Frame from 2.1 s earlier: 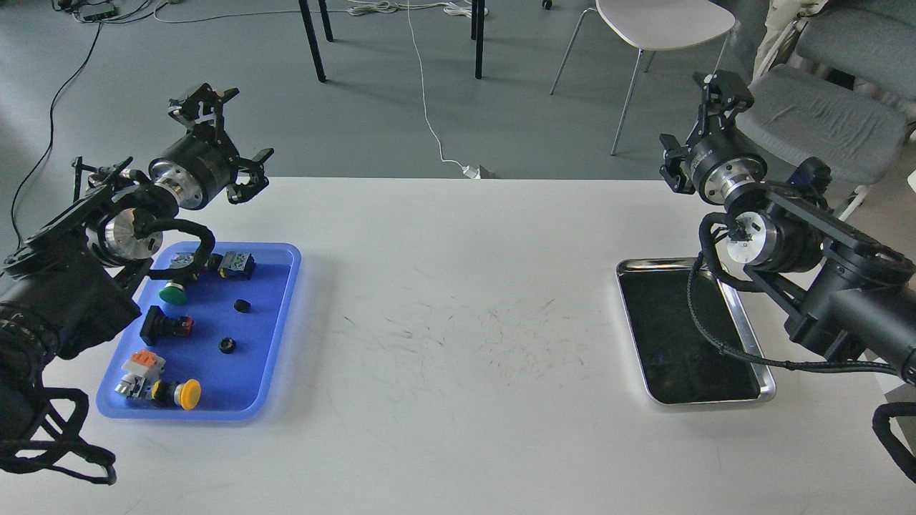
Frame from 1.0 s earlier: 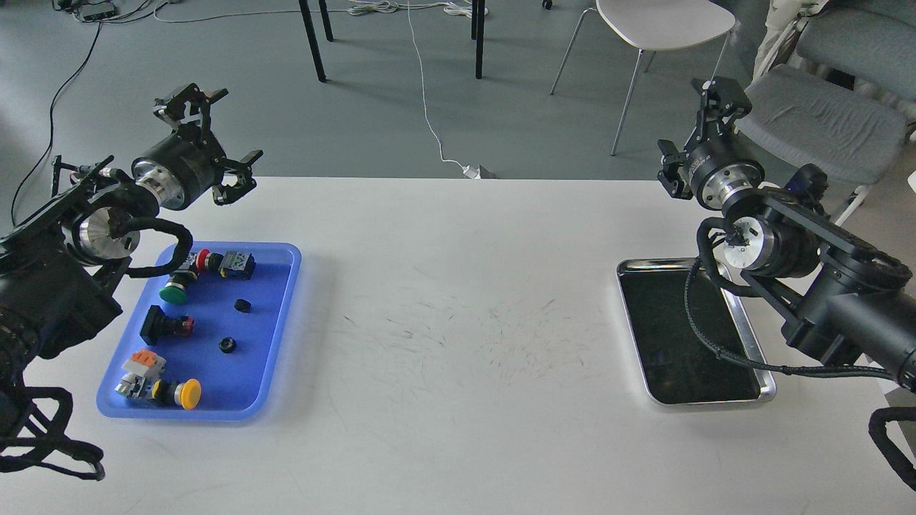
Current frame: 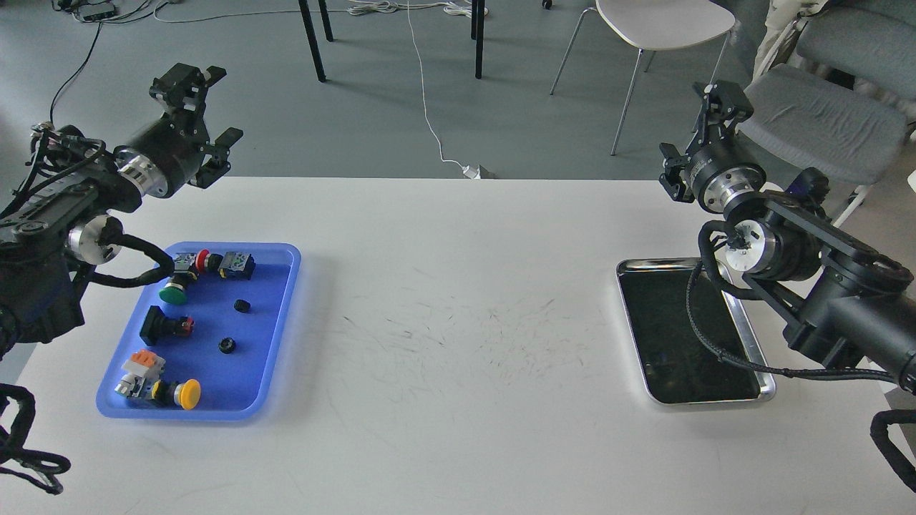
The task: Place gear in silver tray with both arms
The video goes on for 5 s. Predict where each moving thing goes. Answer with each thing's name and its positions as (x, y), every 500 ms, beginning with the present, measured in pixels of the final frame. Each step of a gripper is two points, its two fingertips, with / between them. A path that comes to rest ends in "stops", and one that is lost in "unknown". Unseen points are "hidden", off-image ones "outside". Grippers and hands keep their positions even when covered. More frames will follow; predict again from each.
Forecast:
robot's left gripper: (213, 75)/(231, 131) (149, 9)/(158, 69) (170, 6)/(176, 63) (243, 100)/(213, 133) (175, 59)/(131, 84) (194, 106)/(147, 123) (261, 177)/(215, 168) (282, 248)/(243, 219) (262, 290)/(224, 263) (256, 301)/(222, 277) (264, 308)/(231, 285)
robot's right gripper: (697, 85)/(665, 140) (696, 91)/(665, 146) (694, 95)/(662, 149) (693, 96)/(662, 150) (695, 97)/(664, 151) (692, 99)/(661, 152) (691, 100)/(661, 154) (696, 99)/(665, 153) stops

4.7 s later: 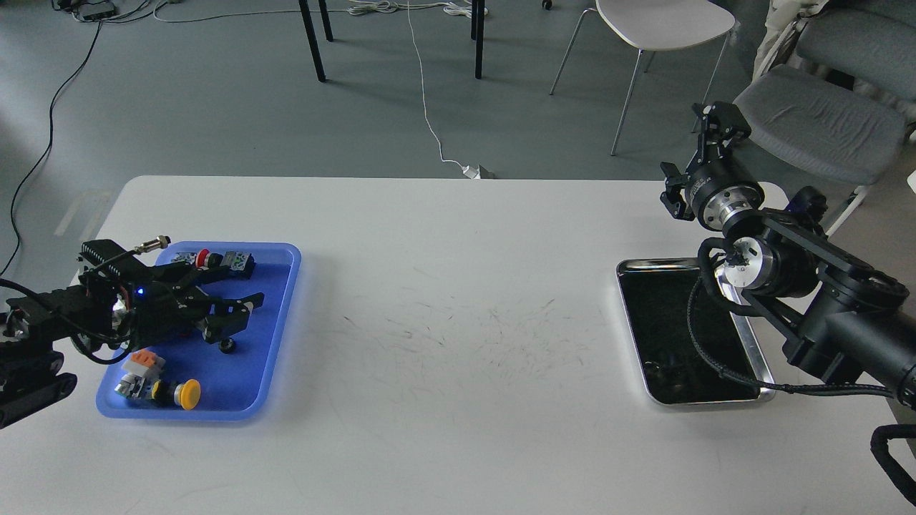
small black gear: (242, 305) (242, 305) (242, 305) (242, 305) (243, 305) (245, 305) (244, 305) (242, 304) (247, 267) (299, 248) (399, 271)
robot's left gripper: (260, 298)/(227, 275) (262, 309)/(230, 287) (261, 307)/(235, 288) (256, 311)/(236, 296) (254, 310)/(240, 300) (251, 310)/(242, 304) (247, 307)/(242, 304) (244, 307)/(240, 304) (240, 290)/(236, 288) (282, 240)/(278, 237) (400, 273)/(397, 270)
robot's right gripper: (696, 106)/(666, 159) (695, 107)/(665, 160) (696, 108)/(666, 160) (695, 112)/(665, 164) (694, 114)/(664, 167) (692, 115)/(663, 168) (692, 116)/(662, 168) (693, 119)/(664, 171) stops

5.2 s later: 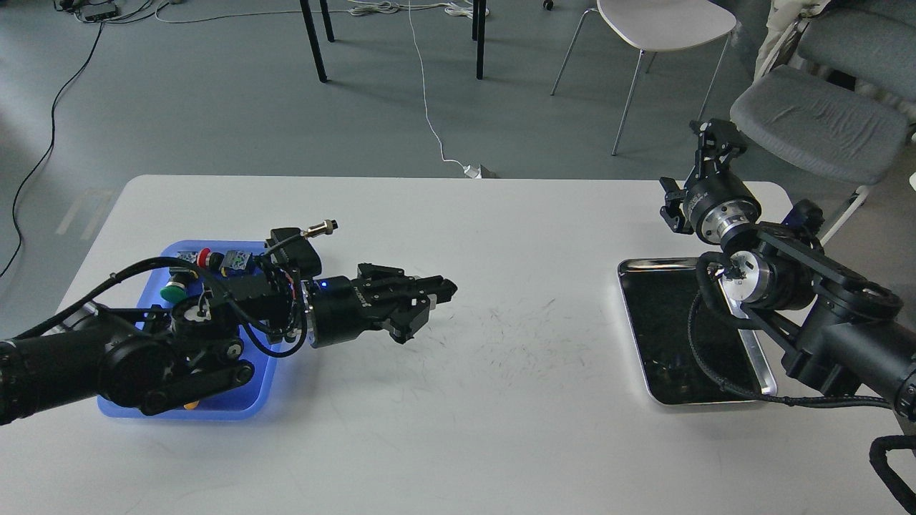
small black gear: (449, 288) (522, 336) (538, 357) (531, 352) (532, 355) (540, 354) (543, 359) stops
robot's left gripper: (447, 290)/(444, 287) (518, 335)/(514, 332) (537, 361)/(534, 357) (529, 356)/(525, 352) (534, 360)/(525, 351) (536, 358)/(526, 348) (545, 342)/(524, 328) (514, 211)/(479, 213) (399, 85)/(371, 112) (326, 69)/(321, 115) (292, 77)/(303, 128)
robot's right gripper: (693, 123)/(665, 175) (694, 124)/(666, 176) (697, 125)/(669, 177) (696, 125)/(668, 177) (697, 126)/(669, 178) (697, 127)/(669, 179) (697, 129)/(669, 181) (686, 137)/(667, 190) (642, 145)/(643, 195) (633, 169)/(647, 214) (622, 204)/(659, 223)

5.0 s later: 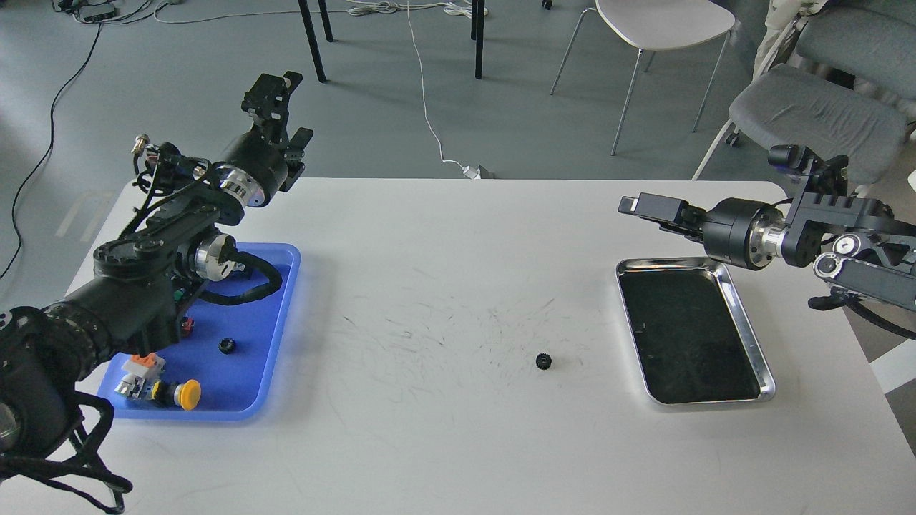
robot's left gripper: (291, 78)/(304, 129) (260, 82)/(286, 135) (230, 75)/(267, 130) (210, 77)/(251, 130) (202, 86)/(243, 139) (203, 88)/(244, 141) (200, 86)/(242, 138) (199, 86)/(240, 139) stops
robot's right gripper: (622, 204)/(659, 223) (614, 208)/(652, 223) (587, 260)/(628, 256) (555, 292)/(593, 268) (534, 336)/(562, 300) (536, 369)/(555, 336) (536, 375)/(549, 344) (543, 371)/(552, 348) (535, 370)/(541, 356) (540, 369)/(543, 359) (550, 345)/(551, 341)

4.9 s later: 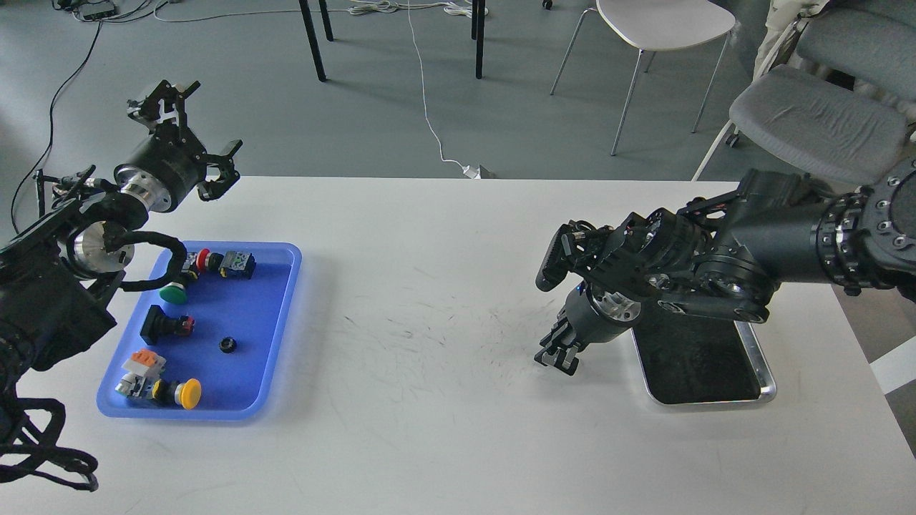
small black gear: (544, 356) (633, 333) (703, 327) (707, 350) hidden hidden hidden (701, 352) stops
robot's left gripper: (192, 89)/(234, 141) (199, 95)/(240, 147) (204, 96)/(244, 148) (202, 96)/(243, 148) (200, 98)/(240, 150) (199, 98)/(239, 150) (198, 101)/(236, 153) (139, 88)/(182, 142) (127, 107)/(171, 159) (113, 121)/(147, 177) (91, 114)/(123, 172)
robot's right gripper: (545, 356)/(547, 352) (632, 287)/(632, 286) (704, 328)/(705, 327) (710, 352)/(711, 351) (693, 346)/(697, 341) (679, 345)/(693, 328) (650, 317)/(677, 294) (637, 244)/(667, 236) (671, 149)/(690, 174) (736, 101)/(732, 146) (832, 58)/(792, 114)

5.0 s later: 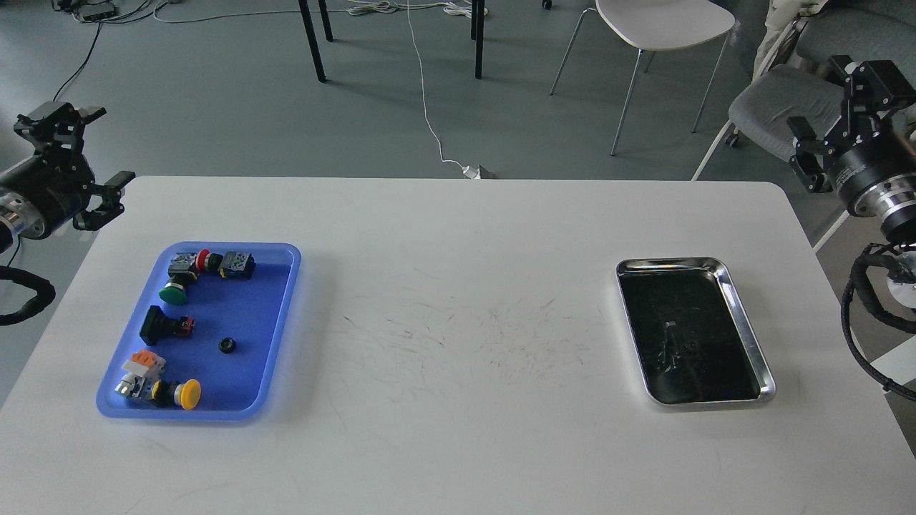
robot's left gripper: (92, 114)/(123, 172) (96, 106)/(98, 163) (121, 57)/(124, 118) (179, 113)/(166, 161) (236, 107)/(208, 130) (237, 148)/(209, 171) (243, 243)/(201, 228) (228, 299)/(188, 279) (258, 325)/(224, 306) (249, 342)/(220, 328) (248, 348)/(223, 336)
robot's right gripper: (834, 58)/(793, 114) (815, 82)/(776, 135) (804, 92)/(766, 145) (803, 102)/(766, 154) (799, 107)/(764, 158) (797, 112)/(762, 163) stops

